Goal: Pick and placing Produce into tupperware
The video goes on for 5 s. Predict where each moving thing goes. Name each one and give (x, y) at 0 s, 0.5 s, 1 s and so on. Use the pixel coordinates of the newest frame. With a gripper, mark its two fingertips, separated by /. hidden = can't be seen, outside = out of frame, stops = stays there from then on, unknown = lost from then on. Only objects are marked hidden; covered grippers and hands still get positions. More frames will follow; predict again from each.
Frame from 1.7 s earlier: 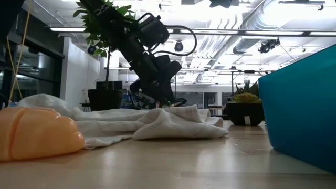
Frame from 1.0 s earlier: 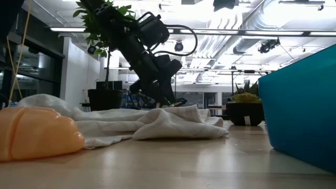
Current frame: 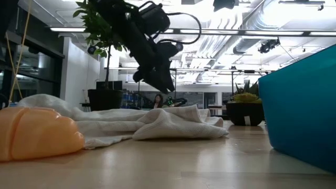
robot's left gripper: (169, 88)/(174, 85) (163, 74)/(170, 71) (134, 53)/(141, 50) (104, 51)/(112, 48) (94, 51)/(103, 48) (90, 61)/(99, 58) (103, 69)/(111, 67) (101, 72)/(110, 70) (99, 71)/(107, 70) (105, 74)/(113, 72) (104, 75)/(112, 75)
robot's right gripper: (213, 7)/(213, 12) (213, 7)/(213, 12) (210, 10)/(210, 15) (202, 3)/(202, 9) (192, 29)/(192, 34) (189, 25)/(189, 31) (190, 22)/(189, 29) (191, 22)/(190, 29) (191, 22)/(190, 29) (192, 22)/(191, 29) (193, 20)/(192, 27)

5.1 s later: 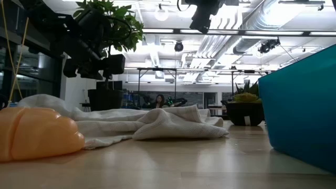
small potted tree: (108, 59) (108, 59) (108, 59) (110, 58) (108, 58) (106, 58) (105, 57) (101, 56) (96, 58) (92, 60) (90, 60)
robot's left gripper: (103, 75)/(112, 74) (102, 75)/(110, 74) (110, 77)/(117, 76) (114, 77)/(117, 77) (115, 77)/(116, 77) (113, 77)/(114, 77) (110, 77)/(110, 77) (105, 75)/(106, 75) (99, 78)/(99, 78) (93, 79)/(93, 79) (92, 79)/(93, 79)

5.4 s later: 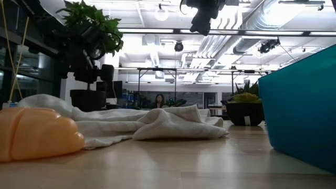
small potted tree: (89, 59) (84, 57) (79, 56) (78, 57) (77, 58) (77, 58) (77, 58) (77, 58) (78, 58) (80, 59) (81, 59)
robot's left gripper: (92, 79)/(92, 79) (85, 77)/(86, 77) (79, 74)/(80, 74) (76, 78)/(76, 78) (78, 80)/(80, 80) (77, 79)/(81, 80) (75, 80)/(86, 80) (79, 75)/(90, 76) (76, 71)/(86, 71) (81, 67)/(91, 67) (74, 72)/(84, 72)

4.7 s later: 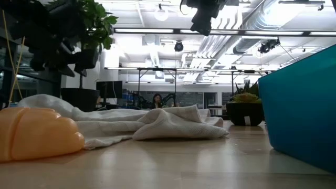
robot's left gripper: (77, 70)/(87, 70) (77, 67)/(87, 66) (89, 58)/(98, 53) (115, 36)/(122, 22) (136, 29)/(146, 23) (148, 66)/(159, 62) (150, 77)/(161, 75) (156, 64)/(165, 61) (162, 65)/(170, 63) (167, 83)/(175, 82) (177, 80)/(185, 78)
robot's right gripper: (193, 22)/(192, 29) (193, 22)/(192, 29) (193, 22)/(192, 29) (199, 25)/(198, 32) (205, 15)/(202, 22) (207, 10)/(204, 17) (208, 9)/(206, 16) (209, 7)/(206, 14) (209, 7)/(206, 14) outside/(209, 7) outside/(210, 6)

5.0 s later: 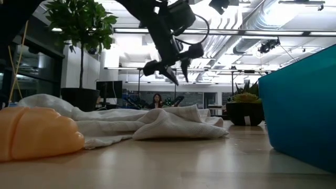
robot's left gripper: (177, 80)/(185, 78) (192, 76)/(200, 72) (178, 60)/(187, 59) (164, 81)/(169, 82) (160, 87)/(165, 87) (161, 97)/(166, 97) (162, 103)/(167, 103) (159, 105)/(165, 105) (155, 104)/(167, 105) (158, 105)/(168, 106) (157, 107)/(167, 107)
robot's right gripper: outside/(210, 6) outside/(211, 6) outside/(212, 3) outside/(213, 1) outside/(212, 0) outside outside outside outside outside outside

